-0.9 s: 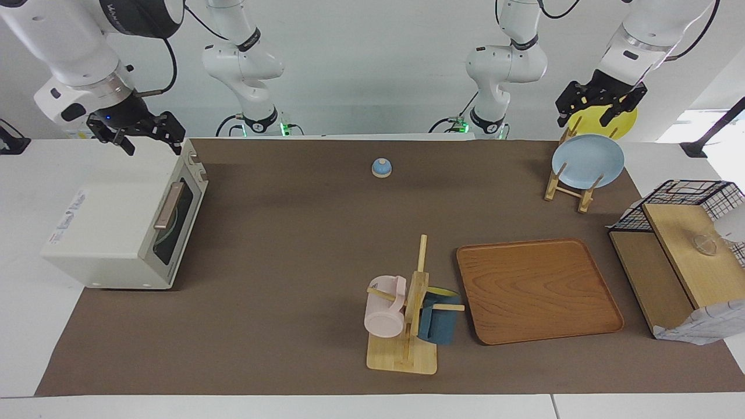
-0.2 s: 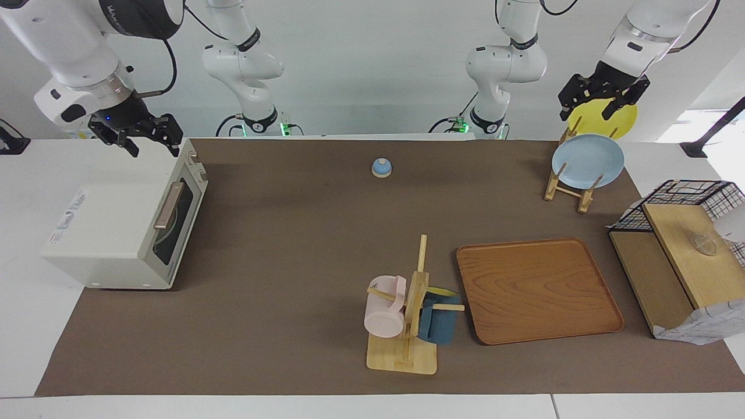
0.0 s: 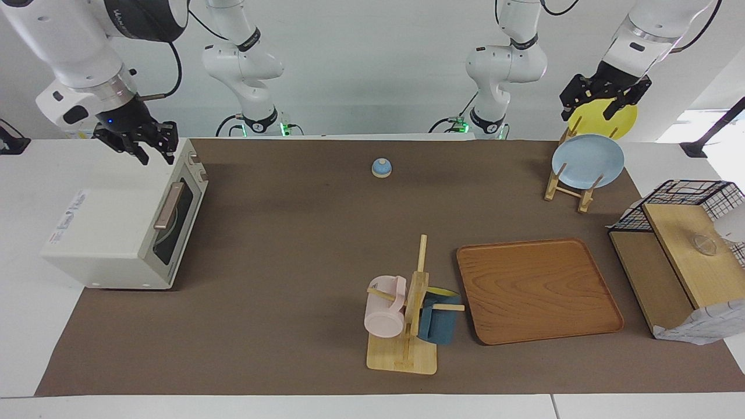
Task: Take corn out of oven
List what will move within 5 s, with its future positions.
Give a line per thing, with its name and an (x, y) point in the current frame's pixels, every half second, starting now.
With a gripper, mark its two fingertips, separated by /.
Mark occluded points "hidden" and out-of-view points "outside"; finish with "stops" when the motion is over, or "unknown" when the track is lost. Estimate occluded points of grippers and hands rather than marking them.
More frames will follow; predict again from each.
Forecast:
oven door with glass window: (176, 221) (176, 221) (176, 221) (176, 221) (191, 225) (209, 234) (214, 238) stops
light green plate: hidden hidden hidden hidden (178, 225) (178, 225) (178, 225) (178, 225) (177, 225) (174, 228) (210, 229)
yellow corn cob: hidden hidden hidden hidden (173, 223) (173, 223) (173, 223) (173, 223) (173, 223) (171, 227) (207, 226)
robot's right gripper: (145, 161)/(172, 160) (165, 202)/(165, 202) (174, 210)/(174, 210) (173, 211)/(173, 211) (206, 220)/(206, 220) (240, 248)/(240, 248) (262, 259)/(263, 259) (229, 232)/(249, 233) (204, 227)/(227, 229) (203, 229)/(213, 229) (234, 225)/(236, 225)

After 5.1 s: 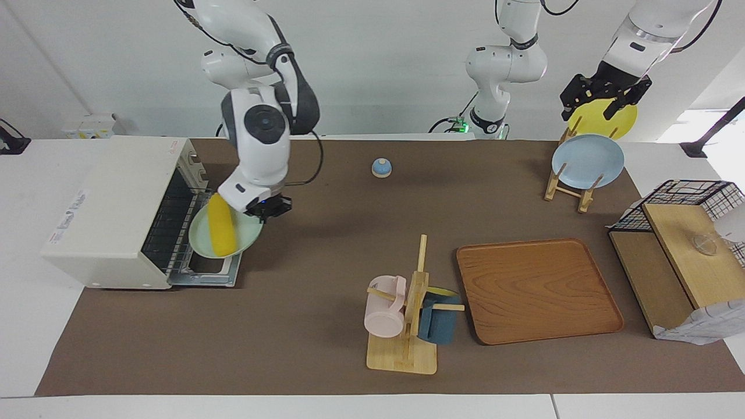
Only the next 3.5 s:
oven door with glass window: (214, 239) (214, 239) (214, 239) (214, 239) (214, 239) (214, 239) (212, 238) (192, 226)
light green plate: (225, 229) (360, 219) (387, 233) stops
yellow corn cob: (221, 225) (353, 218) (381, 230) (398, 229) (397, 228) (399, 229) (457, 243) (535, 285)
robot's left gripper: (568, 118)/(607, 117) (568, 118)/(607, 117) (568, 118)/(607, 117) (553, 127)/(592, 126) (416, 207)/(447, 203) (389, 241)/(406, 238) (463, 258)/(479, 255) (540, 296)/(565, 293)
robot's right gripper: (264, 221)/(265, 221) (393, 220)/(394, 220) (418, 236)/(423, 237) (389, 235)/(406, 239) (285, 242)/(290, 243) (252, 246)/(252, 246) (246, 246)/(247, 246) (215, 229)/(216, 229)

